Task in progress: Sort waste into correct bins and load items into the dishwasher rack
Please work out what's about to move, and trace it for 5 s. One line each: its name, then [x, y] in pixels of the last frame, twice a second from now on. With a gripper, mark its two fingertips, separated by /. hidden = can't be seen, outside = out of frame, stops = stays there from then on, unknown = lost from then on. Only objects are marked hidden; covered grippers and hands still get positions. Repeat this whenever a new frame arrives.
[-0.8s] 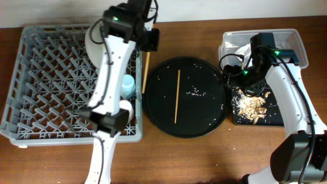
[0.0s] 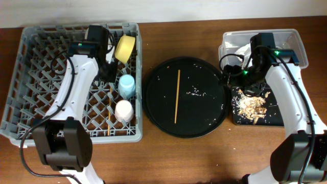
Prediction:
wooden chopstick: [177, 97] [177, 97] [177, 97] [177, 97] [135, 50] [104, 93] [103, 95] [103, 98] stops
robot's left gripper: [100, 77]/[112, 78] [173, 75]/[181, 77] [176, 90]/[183, 92] [179, 92]/[179, 92] [137, 42]/[137, 42] [104, 83]/[105, 83] [96, 46]/[122, 44] [97, 44]/[125, 42] [97, 45]/[125, 42] [97, 45]/[125, 42] [90, 53]/[119, 51]
robot's right gripper: [219, 83]/[242, 91] [219, 83]/[242, 91] [219, 83]/[242, 91] [219, 83]/[242, 91] [219, 83]/[242, 91] [219, 83]/[242, 91] [219, 83]/[242, 91] [221, 68]/[245, 74] [227, 106]/[254, 103] [224, 113]/[249, 110] [224, 113]/[249, 110]

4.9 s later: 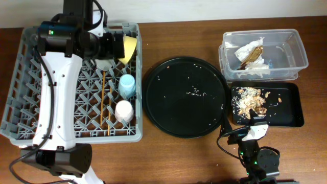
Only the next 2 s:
robot's left gripper: [95, 52]/[123, 49] [66, 104]/[96, 97] [74, 120]/[102, 116] stops

